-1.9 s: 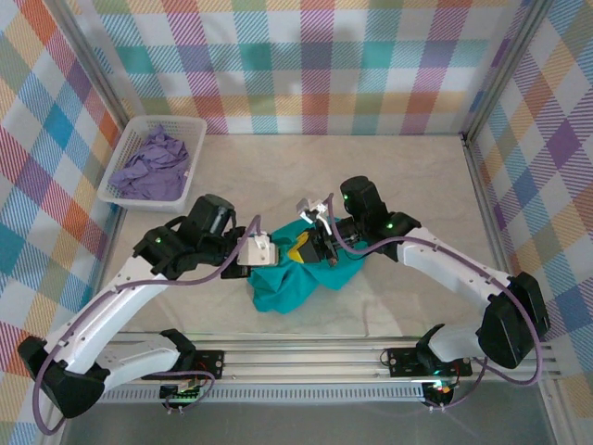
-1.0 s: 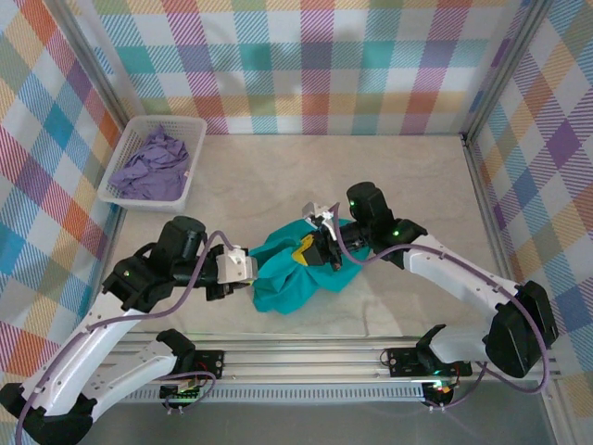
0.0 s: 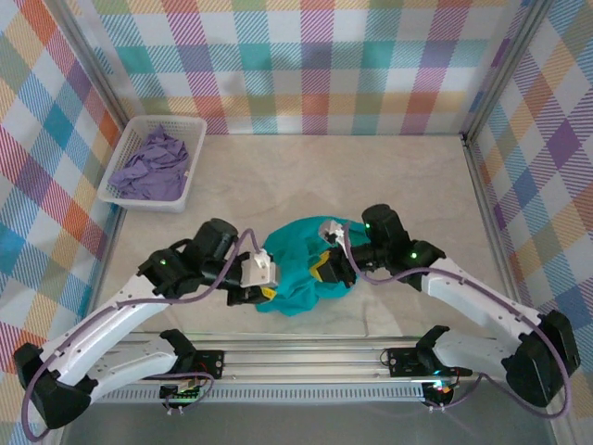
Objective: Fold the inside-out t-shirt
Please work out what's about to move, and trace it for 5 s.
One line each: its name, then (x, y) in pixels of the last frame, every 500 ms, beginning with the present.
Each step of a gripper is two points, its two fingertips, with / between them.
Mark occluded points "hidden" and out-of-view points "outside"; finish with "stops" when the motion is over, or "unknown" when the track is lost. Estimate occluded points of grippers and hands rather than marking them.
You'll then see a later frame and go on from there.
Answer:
teal t-shirt: (308, 262) (309, 263) (310, 268) (310, 269) (309, 243) (308, 224) (306, 251) (306, 250) (307, 250) (309, 249) (305, 248)
robot's left gripper: (275, 282)/(274, 293) (321, 303)/(321, 304) (306, 266)/(314, 288) (258, 269)/(275, 265) (276, 211)/(276, 211) (260, 268)/(281, 276) (236, 248)/(259, 243) (234, 248)/(256, 243) (259, 240)/(281, 242) (261, 239)/(269, 240) (234, 216)/(235, 216)
robot's right gripper: (311, 271)/(311, 269) (337, 262)/(339, 261) (348, 254)/(366, 250) (310, 240)/(328, 235) (330, 173)/(330, 173) (348, 248)/(362, 243) (297, 243)/(311, 235) (291, 238)/(291, 238) (311, 230)/(311, 230) (309, 220)/(309, 220) (311, 228)/(311, 228)

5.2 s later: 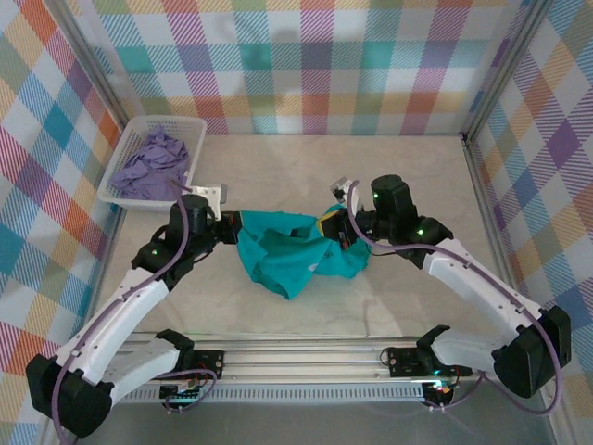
robot's left gripper: (238, 215)/(238, 215) (263, 228)/(263, 228) (265, 230)/(265, 230) (260, 229)/(260, 229) (259, 229)/(259, 229) (232, 222)/(240, 222) (265, 243)/(276, 245) (286, 242)/(286, 242) (270, 241)/(271, 241) stops
robot's right gripper: (317, 224)/(317, 224) (314, 252)/(324, 240) (293, 258)/(302, 234) (294, 256)/(301, 230) (283, 262)/(286, 241) (289, 237)/(289, 237) (292, 233)/(292, 233) (303, 221)/(303, 221) (307, 226)/(311, 223) (300, 252)/(304, 242) (286, 246)/(289, 240)

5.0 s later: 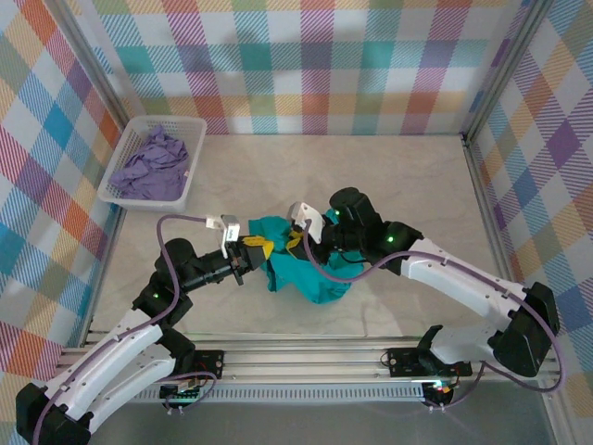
robot's left gripper: (272, 243)/(272, 243) (269, 239)/(270, 240) (256, 237)/(269, 247) (279, 235)/(288, 243) (294, 237)/(294, 237) (283, 231)/(283, 231) (254, 234)/(267, 237) (293, 225)/(298, 227) (298, 228)/(303, 229) (294, 219)/(294, 219) (289, 223)/(289, 223)
robot's right gripper: (286, 246)/(288, 240) (294, 231)/(294, 231) (291, 223)/(291, 223) (294, 229)/(294, 229) (309, 248)/(323, 234) (304, 233)/(304, 233) (299, 236)/(299, 235) (299, 234)/(299, 234) (300, 235)/(300, 235) (302, 239)/(302, 238) (300, 244)/(308, 234)

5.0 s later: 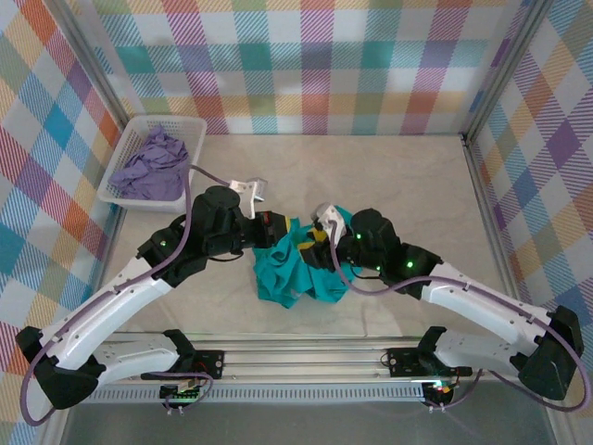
robot's left gripper: (289, 223)/(289, 223) (291, 221)/(291, 221) (267, 220)/(279, 220) (279, 243)/(289, 246) (264, 231)/(265, 231) (263, 232)/(283, 241) (262, 219)/(282, 231) (269, 222)/(270, 222) (277, 234)/(277, 234) (291, 244)/(291, 244) (265, 240)/(279, 249)
robot's right gripper: (299, 245)/(308, 234) (281, 253)/(294, 232) (291, 233)/(291, 233) (292, 230)/(292, 230) (310, 222)/(310, 222) (303, 230)/(303, 230) (301, 233)/(301, 233) (299, 232)/(299, 232) (303, 231)/(303, 230) (301, 240)/(303, 234) (289, 230)/(289, 229)

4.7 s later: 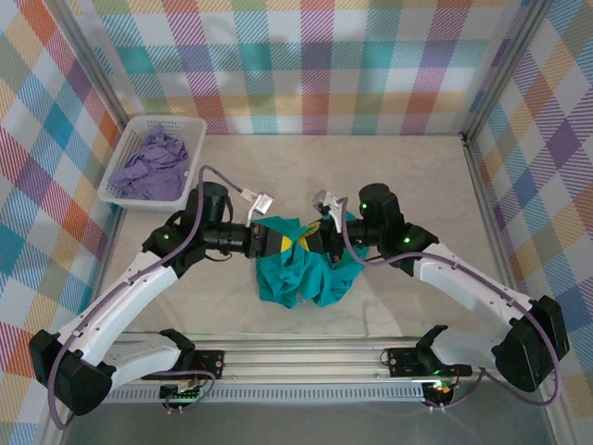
robot's left gripper: (289, 243)/(289, 243) (263, 238)/(280, 251) (268, 225)/(279, 235) (276, 231)/(276, 231) (276, 235)/(276, 235) (281, 229)/(281, 229) stops
robot's right gripper: (298, 238)/(298, 238) (288, 228)/(288, 228) (286, 232)/(286, 232) (289, 232)/(289, 232) (294, 233)/(294, 233) (311, 229)/(319, 224) (292, 264)/(294, 253) (282, 270)/(282, 266) (291, 247)/(297, 235) (293, 240)/(300, 228) (289, 249)/(296, 230)

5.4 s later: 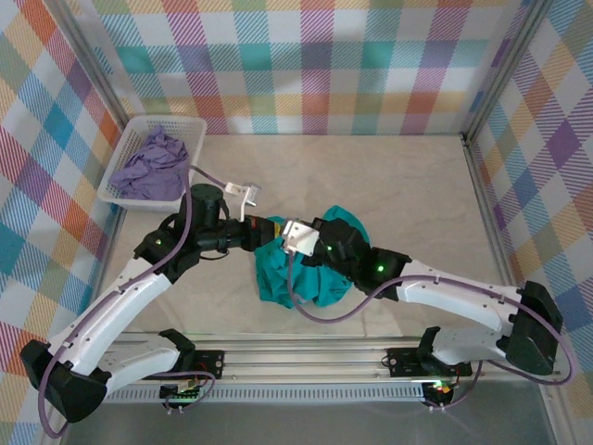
robot's left gripper: (278, 228)/(278, 228) (260, 215)/(260, 215) (259, 235)/(271, 243) (289, 243)/(302, 253) (297, 240)/(304, 245) (291, 239)/(300, 243) (286, 239)/(296, 244) (287, 241)/(294, 243) (293, 240)/(293, 240) (285, 237)/(285, 237) (318, 279)/(318, 279)
robot's right gripper: (295, 228)/(295, 227) (306, 229)/(306, 229) (298, 220)/(298, 220) (301, 218)/(301, 218) (304, 217)/(304, 217) (306, 217)/(306, 217) (306, 217)/(306, 217) (306, 218)/(306, 218) (311, 215)/(312, 215) (320, 222)/(325, 220) (319, 231)/(326, 230)

